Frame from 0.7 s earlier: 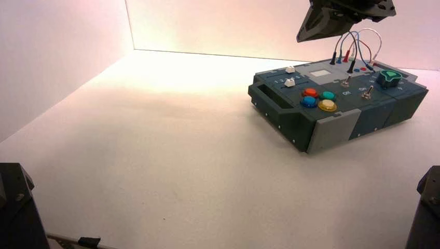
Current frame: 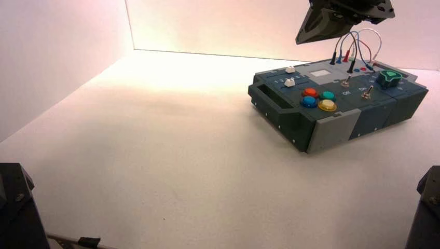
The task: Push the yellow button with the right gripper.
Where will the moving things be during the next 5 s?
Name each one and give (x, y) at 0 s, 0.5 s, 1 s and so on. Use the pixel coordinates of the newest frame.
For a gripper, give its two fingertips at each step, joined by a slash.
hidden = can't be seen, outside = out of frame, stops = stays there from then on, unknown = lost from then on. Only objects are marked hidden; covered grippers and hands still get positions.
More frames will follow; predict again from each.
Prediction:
robot's right gripper: (304, 36)/(304, 36) (315, 36)/(315, 36) (341, 31)/(341, 31) (365, 38)/(365, 38) (362, 54)/(362, 54) (356, 62)/(356, 62) (354, 70)/(354, 70) (335, 83)/(335, 83) (334, 82)/(334, 82) (337, 87)/(337, 87) (339, 88)/(339, 88)

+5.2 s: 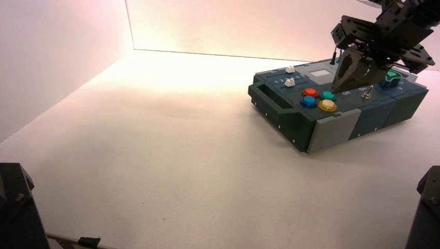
robot's right gripper: (340, 88)/(341, 88) (339, 100)/(339, 100) (336, 99)/(337, 99) (337, 84)/(337, 84) (338, 77)/(339, 77) (343, 57)/(343, 57) (346, 48)/(347, 48) (346, 58)/(347, 58) (345, 61)/(345, 61) (341, 65)/(341, 65) (341, 65)/(341, 65)

